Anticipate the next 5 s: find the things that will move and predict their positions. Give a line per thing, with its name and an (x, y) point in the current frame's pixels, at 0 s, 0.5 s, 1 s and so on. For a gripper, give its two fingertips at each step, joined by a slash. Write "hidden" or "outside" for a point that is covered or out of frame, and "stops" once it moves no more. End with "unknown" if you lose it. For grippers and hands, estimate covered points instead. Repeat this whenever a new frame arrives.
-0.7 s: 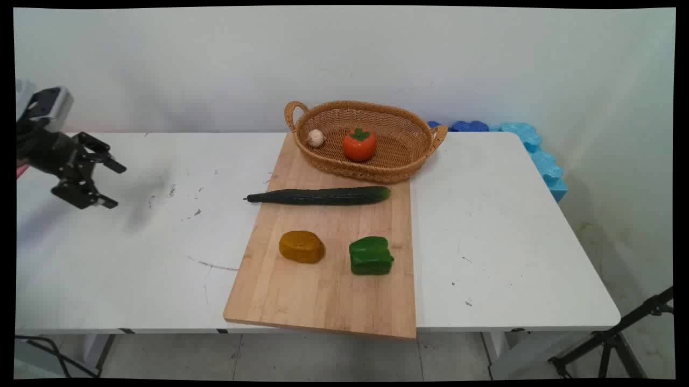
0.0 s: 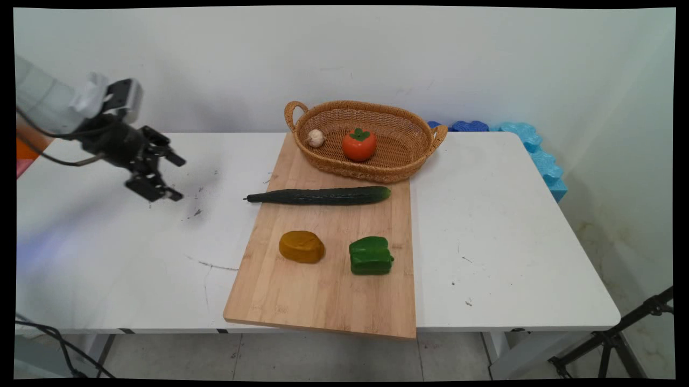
dark green cucumber: (320, 196) (320, 196) (320, 196) (320, 196) (320, 195) (321, 196) (324, 198) (329, 177) (333, 150) (335, 116) (337, 97)
black robot gripper: (184, 163)/(181, 198) (232, 164)/(231, 197) (274, 167)/(274, 198) (297, 173)/(298, 202) (313, 181)/(315, 207) (318, 189)/(320, 205) (321, 191)/(322, 206) (324, 170)/(325, 185) (327, 142)/(327, 157) (329, 109)/(328, 124) (332, 91)/(331, 106)

